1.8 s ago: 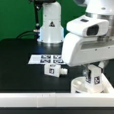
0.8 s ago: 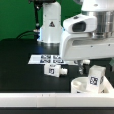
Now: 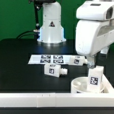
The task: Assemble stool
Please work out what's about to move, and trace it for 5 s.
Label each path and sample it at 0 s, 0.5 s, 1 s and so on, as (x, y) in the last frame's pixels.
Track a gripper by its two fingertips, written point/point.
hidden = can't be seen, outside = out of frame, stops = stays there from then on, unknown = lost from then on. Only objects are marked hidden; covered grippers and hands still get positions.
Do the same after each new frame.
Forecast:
white stool leg: (95, 81) (95, 81) (95, 81) (95, 81) (93, 80) (92, 80) (93, 78) (90, 77) (87, 77) (84, 77) (81, 78)
round white stool seat: (88, 87) (88, 87) (88, 87) (88, 87) (85, 86) (85, 85) (86, 84) (85, 82) (85, 82) (86, 83) (86, 83)
gripper: (93, 67)/(102, 60) (99, 69)/(95, 61) (100, 68)/(86, 60) (107, 77)/(87, 69) (100, 78)/(89, 74) (98, 80)/(92, 74) (99, 80)/(99, 74) (89, 76)/(97, 73) (87, 76)/(97, 75) (81, 75)/(92, 78) (75, 74)/(84, 79)

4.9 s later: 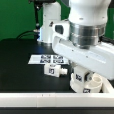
white stool leg: (81, 77) (79, 78) (78, 79) (76, 80) stops
round white stool seat: (86, 83) (87, 84) (87, 86) (87, 87) stops
gripper: (77, 74)/(86, 79) (73, 75)/(78, 81) (72, 74)/(74, 80) (75, 58)/(82, 66) (77, 59)/(84, 67) (79, 51)/(88, 58) (75, 52)/(89, 58) (73, 54)/(86, 59) (60, 57)/(71, 62) (51, 61)/(58, 65) (51, 64)/(57, 69)

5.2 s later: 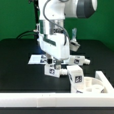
white stool leg: (55, 71) (55, 71) (55, 71) (55, 70) (55, 69) (54, 68) (48, 69) (47, 69) stops
gripper: (50, 64)/(57, 69) (52, 62)/(57, 68) (55, 63)/(55, 69) (56, 67)/(53, 73) (54, 68)/(55, 71) (52, 67)/(57, 70) (43, 68)/(50, 70) (39, 67)/(54, 68) (38, 64)/(53, 65) (35, 66)/(50, 67) (37, 68)/(51, 70)

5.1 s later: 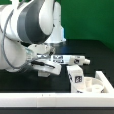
white stool leg: (47, 69) (48, 62) (49, 54) (62, 49) (83, 47) (88, 54) (92, 60) (95, 66) (96, 70) (96, 74) (96, 75)
gripper: (37, 68)/(51, 70) (40, 70)/(47, 71) (44, 55)/(52, 55) (62, 45)/(71, 45) (76, 44)/(86, 44) (91, 52)/(102, 50) (90, 58)/(101, 57) (89, 63)/(101, 62) (91, 67)/(102, 66) (91, 71)/(103, 70) (91, 71)/(103, 71)

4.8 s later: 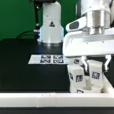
white stool leg: (96, 75) (96, 74) (95, 74) (95, 74) (95, 74) (95, 74) (95, 74) (95, 74) (97, 75) (100, 76) (102, 77)
gripper: (91, 71)/(103, 71) (87, 71)/(106, 71) (79, 56)/(102, 57) (87, 59)/(110, 58) (83, 60)/(104, 57) (93, 62)/(104, 58) (92, 72)/(101, 66) (93, 71)/(100, 69) (92, 69)/(104, 70) (93, 69)/(105, 71) (98, 71)/(106, 75)

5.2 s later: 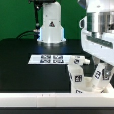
white stool leg: (77, 79) (77, 79) (77, 79) (77, 79) (77, 79) (77, 79) (77, 79) (77, 79) (77, 78) (75, 75) (75, 76)
white stool leg: (102, 77) (104, 77) (104, 77) (104, 77) (104, 77) (104, 77) (104, 77) (104, 77) (103, 77) (99, 77) (96, 78)
gripper: (99, 71)/(105, 75) (108, 72)/(107, 76) (103, 64)/outside (100, 63)/outside (98, 64)/outside (103, 65)/outside (104, 71)/(111, 67) (101, 72)/(105, 69) (97, 72)/(103, 70) (91, 72)/(102, 72) (89, 72)/(101, 73)

